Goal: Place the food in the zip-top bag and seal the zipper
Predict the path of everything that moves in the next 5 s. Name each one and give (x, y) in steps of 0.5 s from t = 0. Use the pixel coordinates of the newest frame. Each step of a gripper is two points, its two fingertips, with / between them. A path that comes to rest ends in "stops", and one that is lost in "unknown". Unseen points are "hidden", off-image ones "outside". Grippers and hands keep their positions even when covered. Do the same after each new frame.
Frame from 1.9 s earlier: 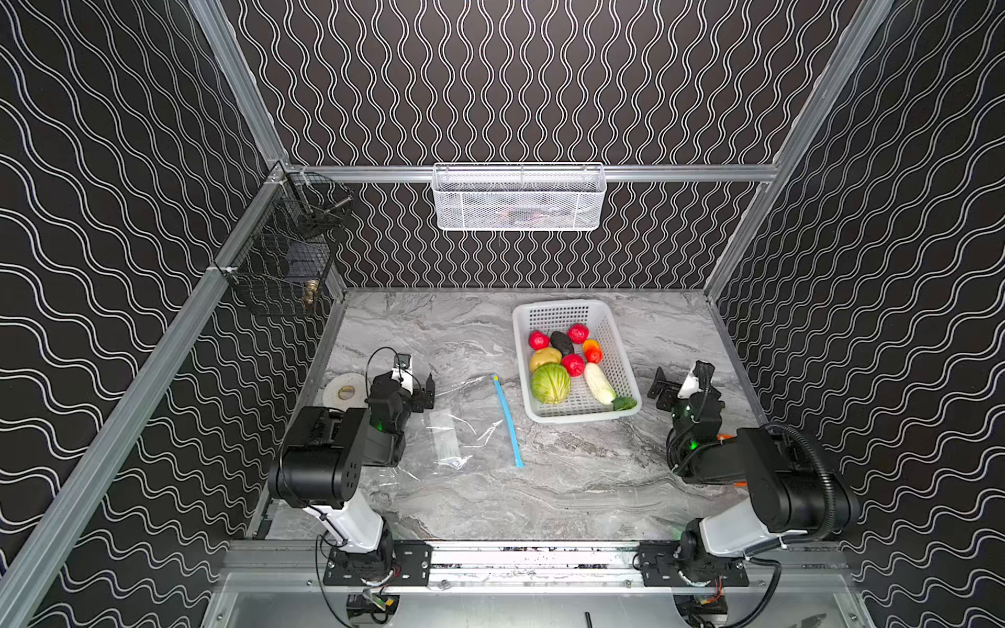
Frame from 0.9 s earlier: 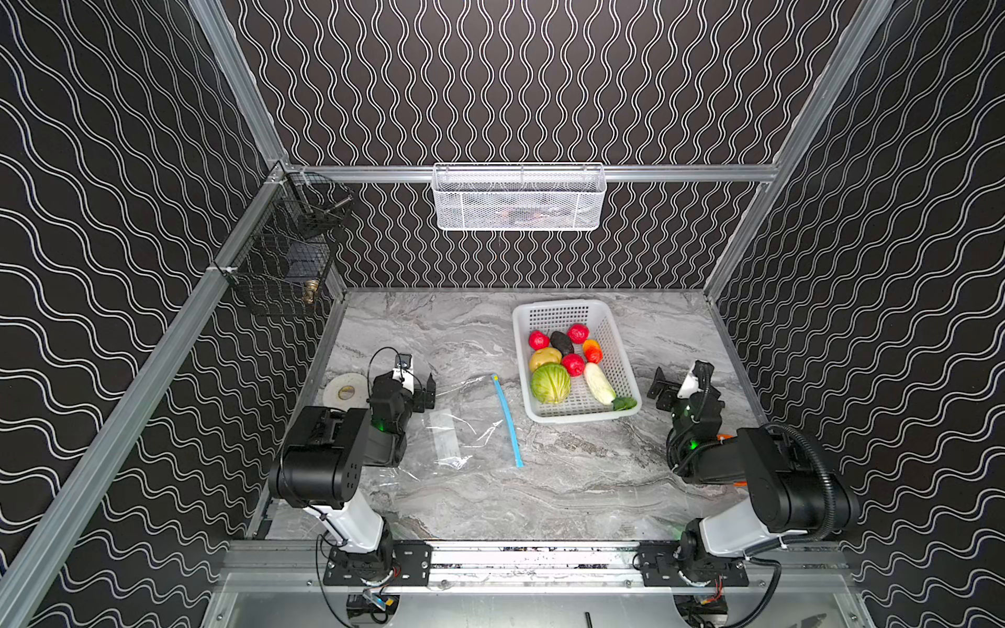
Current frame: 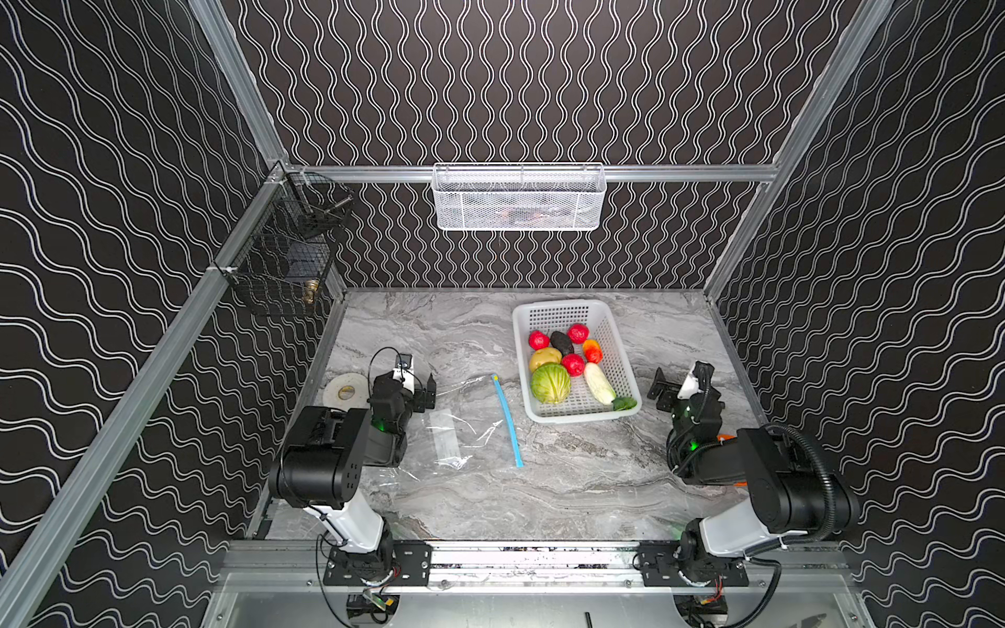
clear zip-top bag with blue zipper: (444, 435) (444, 435) (444, 435) (444, 435) (444, 435) (444, 435) (444, 435) (448, 430) (449, 418) (456, 400) (462, 381)
left gripper: (432, 374)/(413, 372) (440, 368)/(424, 362) (448, 362)/(436, 353) (464, 365)/(452, 355) (492, 384)/(476, 374) (520, 402)/(499, 394) (523, 411)/(504, 403) (513, 410)/(509, 407) (512, 403)/(509, 400) (511, 389)/(508, 386) (511, 375)/(508, 371)
right gripper: (649, 394)/(659, 367) (647, 382)/(659, 357) (646, 370)/(659, 346) (642, 367)/(656, 343) (634, 376)/(646, 351) (625, 386)/(636, 360) (625, 386)/(636, 360) (623, 385)/(634, 358) (616, 382)/(627, 355) (580, 377)/(588, 357) (544, 372)/(549, 358)

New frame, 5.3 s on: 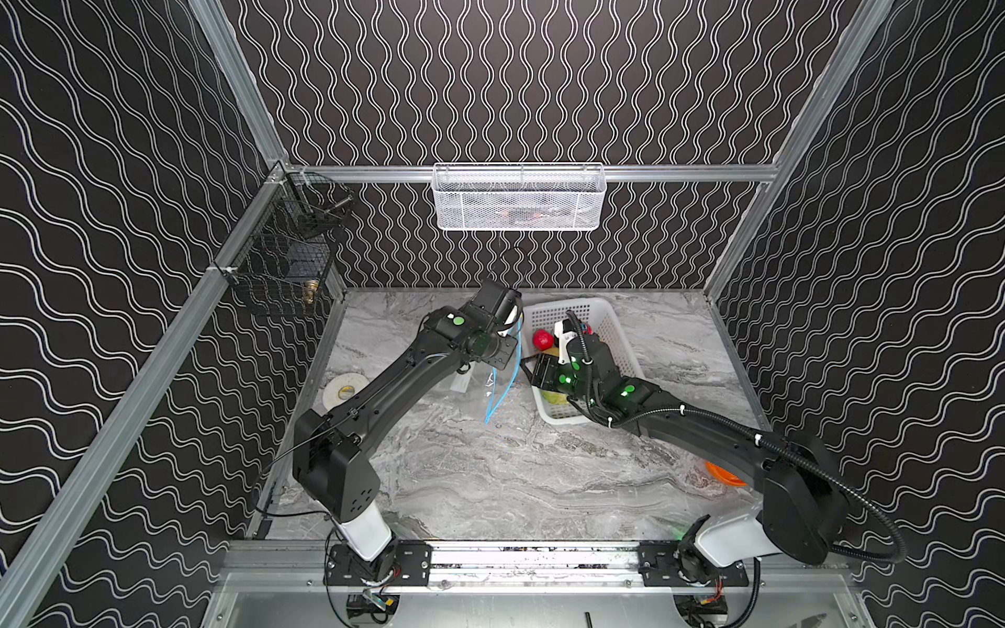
clear zip-top bag with blue zipper: (466, 371) (468, 367) (472, 368) (474, 366) (469, 366) (469, 358) (459, 353) (449, 349) (454, 346) stops
left gripper: (510, 366)/(507, 363) (507, 366)/(504, 363) (511, 371)/(508, 368) (515, 376)/(512, 373) (507, 383)/(504, 379) (501, 374)/(498, 371) (483, 360)/(480, 356) (468, 347)/(464, 344) (474, 347)/(471, 344) (485, 341)/(482, 338) (484, 345)/(480, 342)
right gripper: (523, 369)/(526, 360) (509, 366)/(512, 356) (513, 365)/(515, 359) (515, 367)/(517, 360) (516, 367)/(518, 361) (509, 365)/(512, 357) (502, 364)/(505, 357) (495, 360)/(498, 354) (486, 337)/(489, 333) (502, 336)/(506, 330) (529, 325)/(542, 311)

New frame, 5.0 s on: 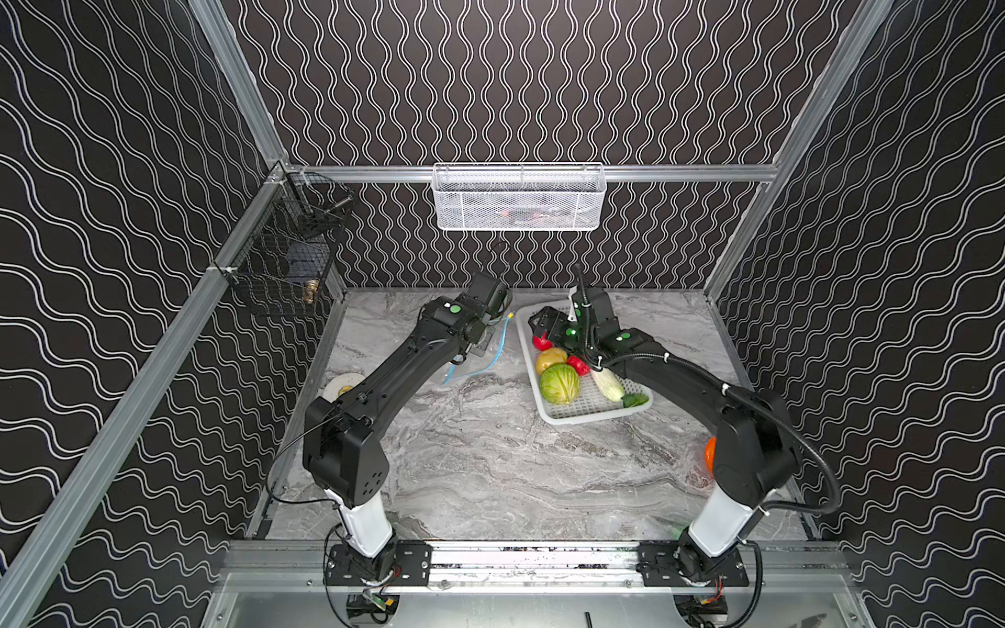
red round fruit: (543, 339) (543, 339) (543, 339) (542, 340) (541, 340) (540, 340) (546, 336) (549, 334) (552, 336) (559, 330) (562, 324)
right gripper: (529, 325)/(542, 311) (529, 330)/(543, 311) (531, 331)/(545, 314) (532, 333)/(546, 319) (533, 335)/(547, 325) (535, 338)/(549, 329) (544, 336)/(555, 325) (548, 334)/(558, 322) (551, 334)/(561, 322) (557, 331)/(567, 318) (560, 325)/(568, 313)

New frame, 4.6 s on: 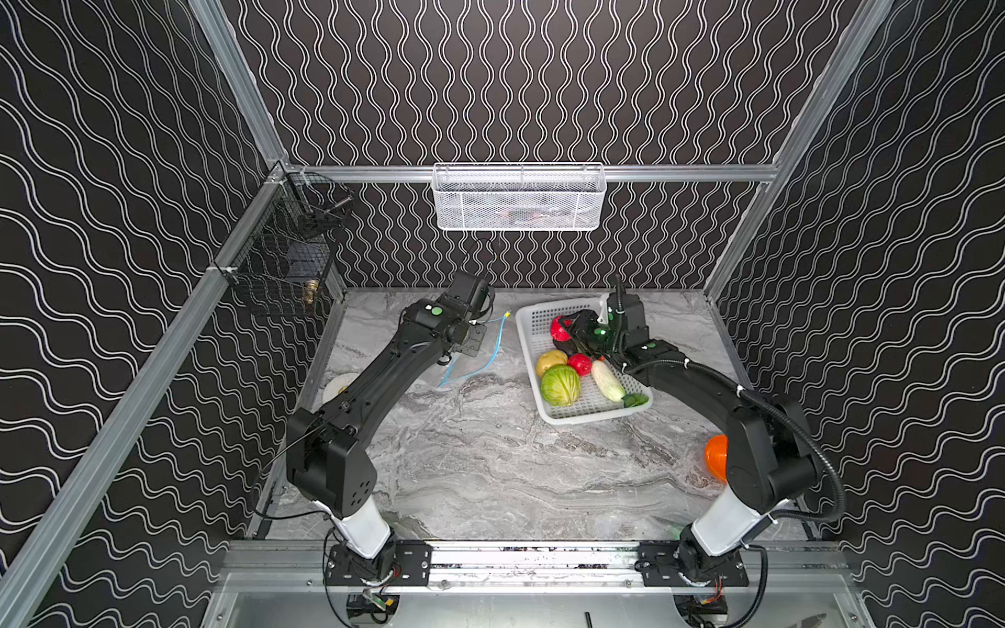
red round fruit: (561, 328) (561, 323) (537, 321) (518, 326) (505, 335) (494, 338) (484, 338) (483, 333) (479, 340) (474, 347) (452, 349)
left gripper: (477, 349)/(474, 345) (477, 350)/(474, 347) (479, 350)/(476, 347) (480, 347)/(477, 344) (480, 347)/(477, 344) (478, 346)/(475, 343) (471, 344)/(468, 341) (468, 343)/(465, 340) (468, 339)/(465, 336) (465, 335)/(462, 332) (461, 331)/(458, 328)
right gripper: (559, 330)/(568, 317) (559, 323)/(567, 312) (537, 322)/(544, 311) (516, 328)/(523, 317) (503, 335)/(510, 324) (491, 337)/(497, 326) (479, 337)/(487, 326) (478, 333)/(486, 322) (475, 339)/(482, 328) (472, 347)/(477, 335) (489, 351)/(486, 334)

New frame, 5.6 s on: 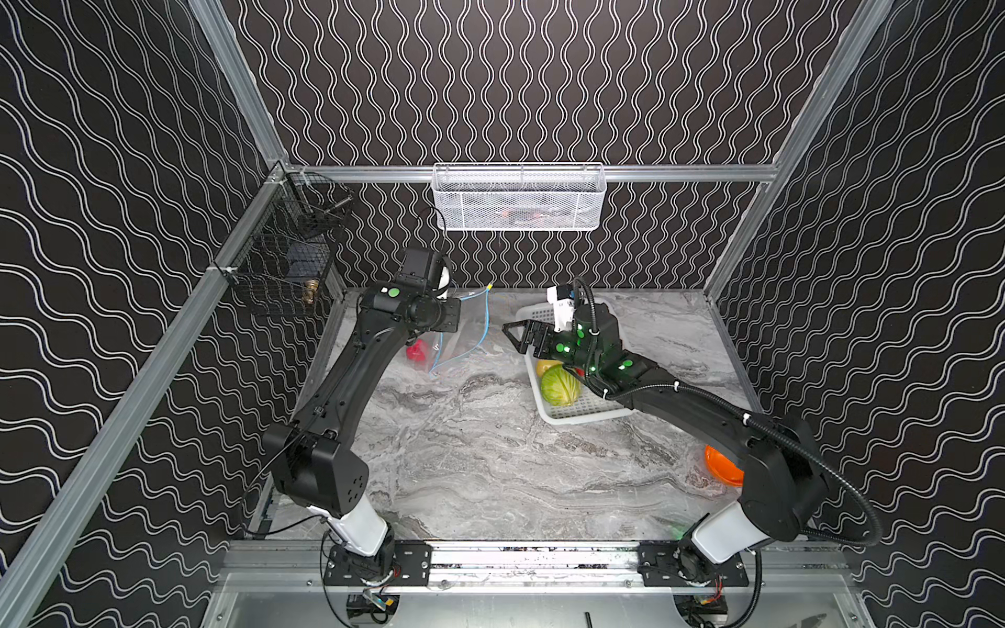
right gripper: (520, 352)/(504, 327) (534, 347)/(527, 323) (544, 340)/(544, 317) (555, 333)/(560, 310) (561, 329)/(572, 316) (564, 326)/(582, 325) (566, 326)/(587, 329) stops

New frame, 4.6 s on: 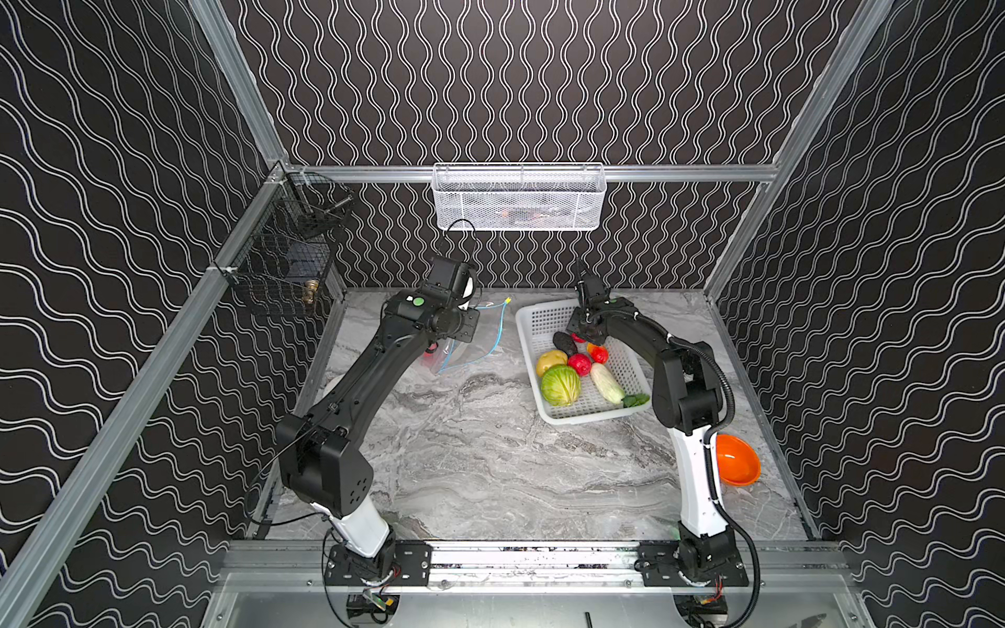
red round fruit: (579, 333) (583, 333) (585, 326) (585, 323) (584, 323) (570, 321) (555, 319) (524, 319) (503, 322) (490, 325) (488, 328)
right gripper: (570, 331)/(589, 334) (573, 330)/(592, 334) (579, 326)/(594, 324) (582, 324)/(594, 315) (583, 325)/(592, 312) (568, 323)/(577, 311) (553, 321)/(561, 309) (522, 320)/(528, 309) (500, 324)/(507, 313) (485, 325)/(493, 314) (482, 328)/(490, 317)

